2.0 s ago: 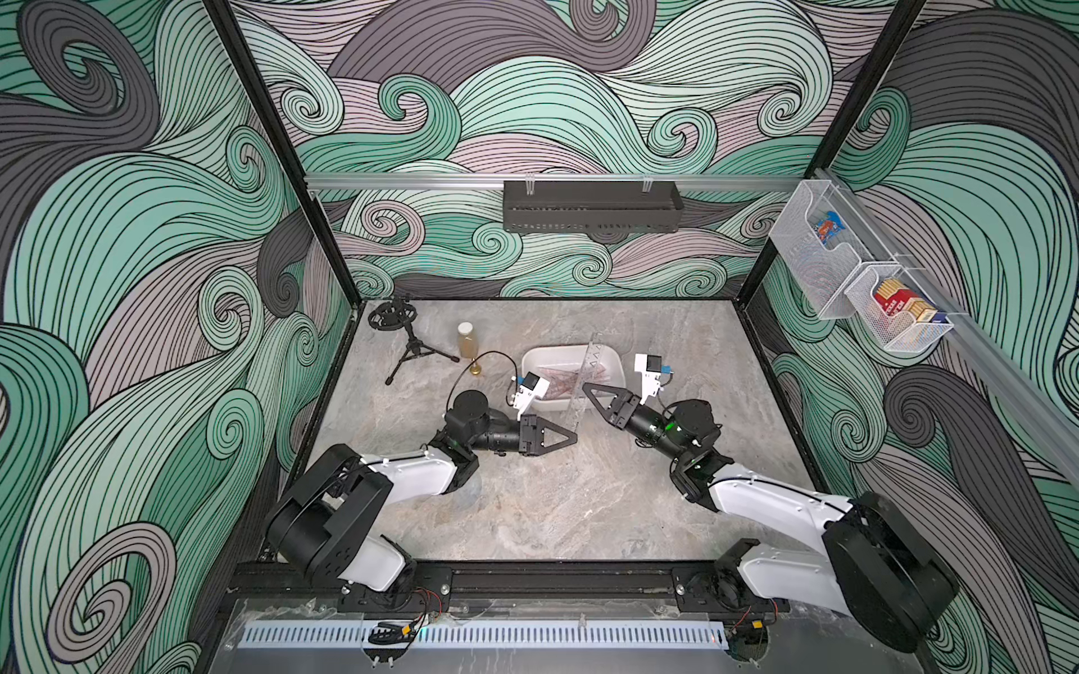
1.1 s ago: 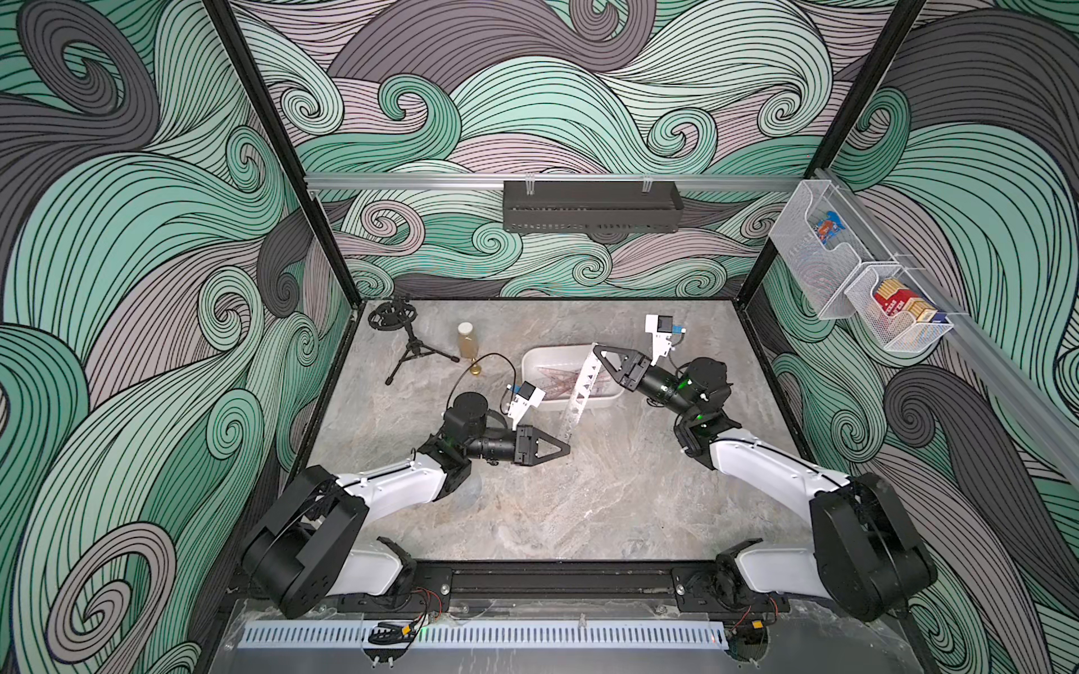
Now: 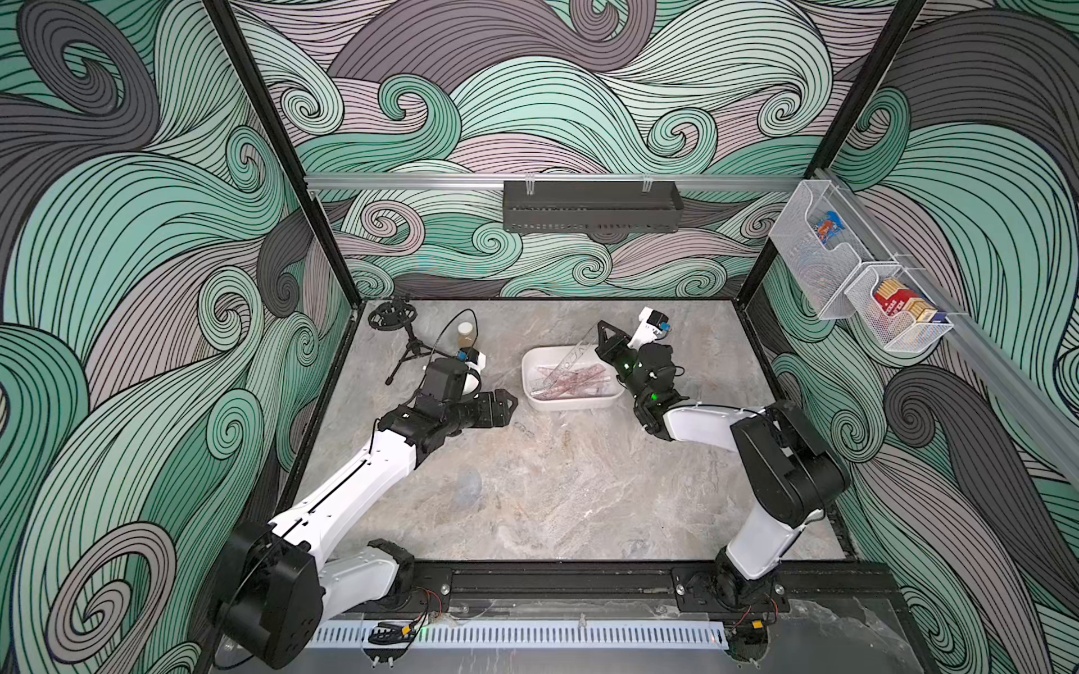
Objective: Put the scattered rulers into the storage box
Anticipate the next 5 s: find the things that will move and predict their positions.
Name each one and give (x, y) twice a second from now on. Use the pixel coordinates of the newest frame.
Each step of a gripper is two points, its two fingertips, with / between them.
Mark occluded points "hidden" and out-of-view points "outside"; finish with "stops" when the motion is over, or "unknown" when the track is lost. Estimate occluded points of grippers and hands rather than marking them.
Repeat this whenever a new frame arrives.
clear bluish protractor: (467, 489) (467, 489) (467, 489) (467, 489) (467, 489) (473, 488) (482, 485) (486, 482) (484, 480) (493, 477) (497, 477)
left gripper: (518, 398)/(514, 408) (516, 400)/(513, 408) (512, 407)/(508, 416) (490, 437)/(483, 447) (481, 463)/(472, 472) (493, 473)/(484, 482) (504, 473)/(496, 484) (506, 468)/(497, 477) (494, 465)/(486, 473) (479, 454)/(474, 464) (488, 449)/(481, 458)
right gripper: (600, 322)/(599, 327) (588, 333)/(586, 338) (580, 350)/(578, 356) (580, 381)/(577, 386) (576, 407)/(573, 412) (570, 422)/(568, 427) (561, 450)/(558, 455) (545, 457)/(541, 462) (528, 453)/(526, 458) (496, 459)/(495, 464) (496, 462)/(494, 467)

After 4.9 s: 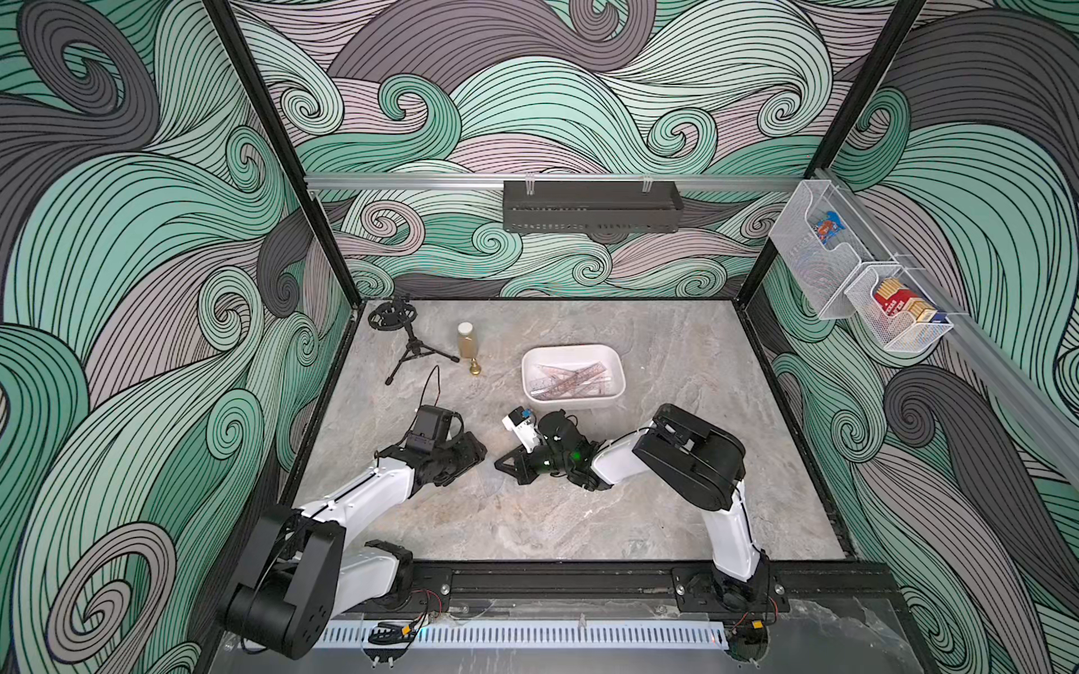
clear bluish protractor: (497, 477) (497, 477) (497, 477) (496, 477) (496, 477) (499, 475) (509, 461) (522, 439) (524, 425) (536, 378) (543, 370)
left gripper: (487, 450)/(480, 458) (489, 448)/(484, 457) (490, 449)/(484, 458) (490, 450)/(484, 459) (493, 448)/(486, 458) (500, 451)/(494, 460) (513, 447)/(509, 454) (527, 435)/(526, 441) (535, 425)/(535, 430) (536, 397)/(535, 402) (531, 397)/(528, 403)
right gripper: (496, 462)/(494, 467) (496, 462)/(494, 467) (497, 462)/(496, 468) (499, 463)/(498, 468) (499, 463)/(499, 468) (500, 463)/(500, 468) (513, 449)/(513, 454) (532, 426)/(532, 431) (537, 421)/(537, 426) (546, 374)/(546, 379) (552, 366)/(552, 371)

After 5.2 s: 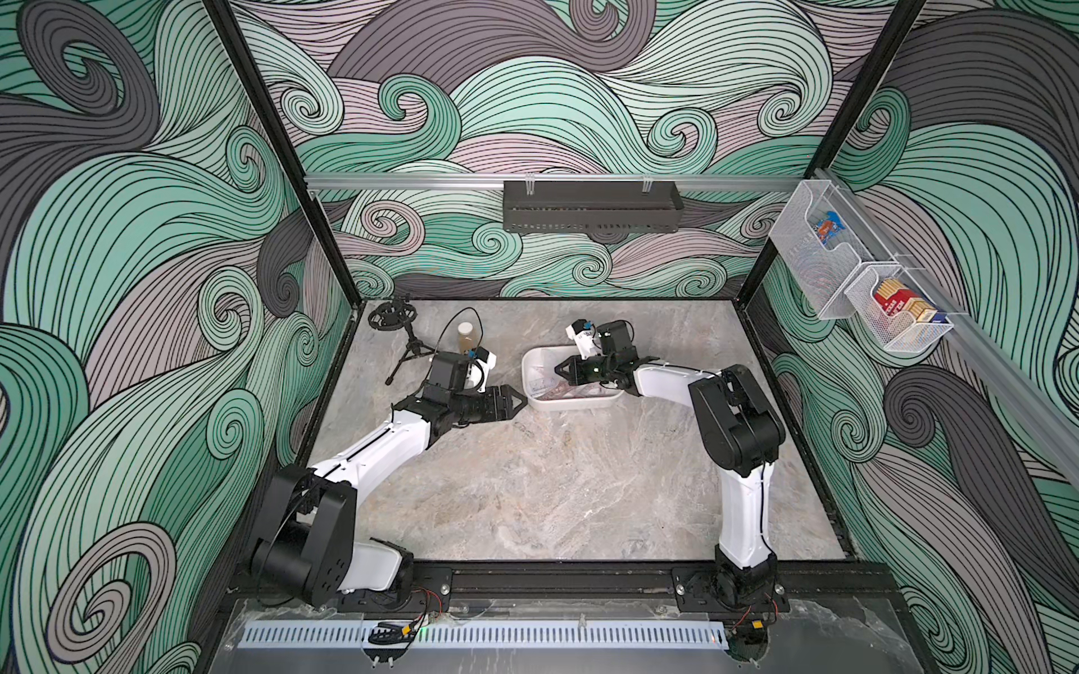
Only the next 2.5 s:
left gripper: (528, 399)/(524, 406) (526, 401)/(523, 408) (506, 403)/(512, 407) (429, 400)/(465, 400) (417, 388)/(454, 388) (410, 377)/(447, 377)
right gripper: (555, 367)/(555, 372) (551, 371)/(551, 376) (563, 376)/(570, 381) (628, 381)/(660, 388) (673, 376)/(708, 382) (693, 376)/(728, 381)

